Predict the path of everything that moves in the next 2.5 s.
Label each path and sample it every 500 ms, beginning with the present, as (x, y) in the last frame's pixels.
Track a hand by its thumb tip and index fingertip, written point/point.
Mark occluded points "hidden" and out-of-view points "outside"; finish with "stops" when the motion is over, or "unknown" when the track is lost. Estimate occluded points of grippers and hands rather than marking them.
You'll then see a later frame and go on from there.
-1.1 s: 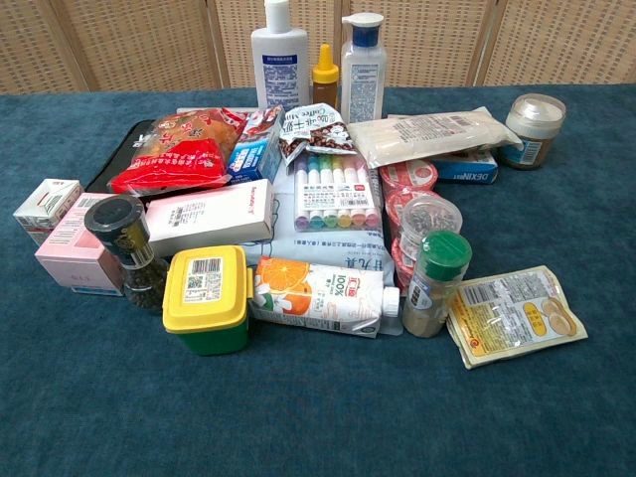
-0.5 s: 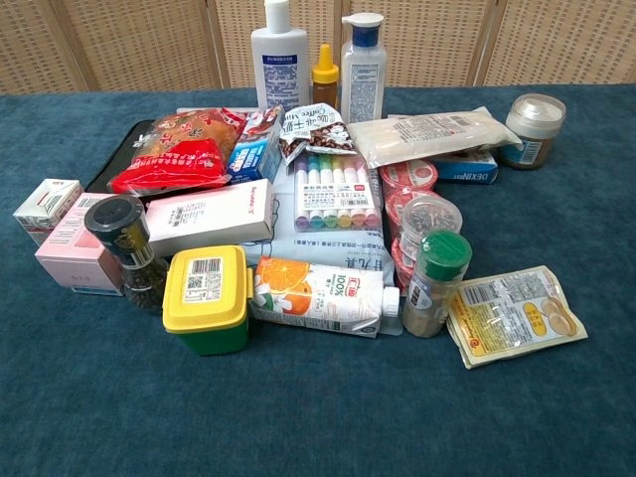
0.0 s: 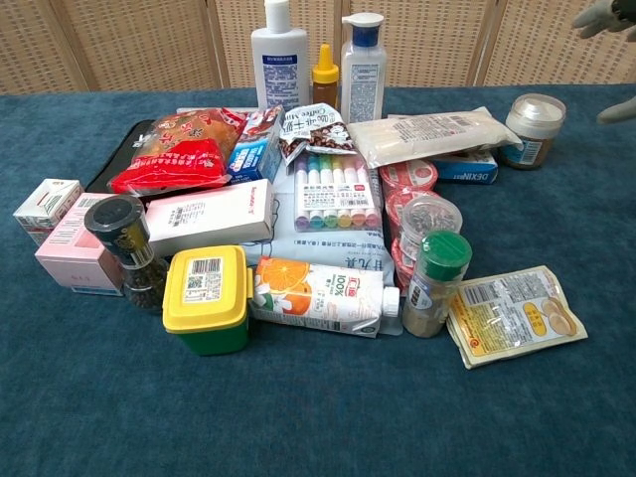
small jar with clear lid and blue label: (532, 131) (532, 131) (532, 131) (535, 133) (543, 138) (563, 98)
five-fingered robot hand: (600, 119)/(574, 25) (546, 124)/(515, 50) (537, 131)/(505, 71) (538, 137)/(512, 90) (528, 142)/(518, 113) (546, 103)/(538, 74)

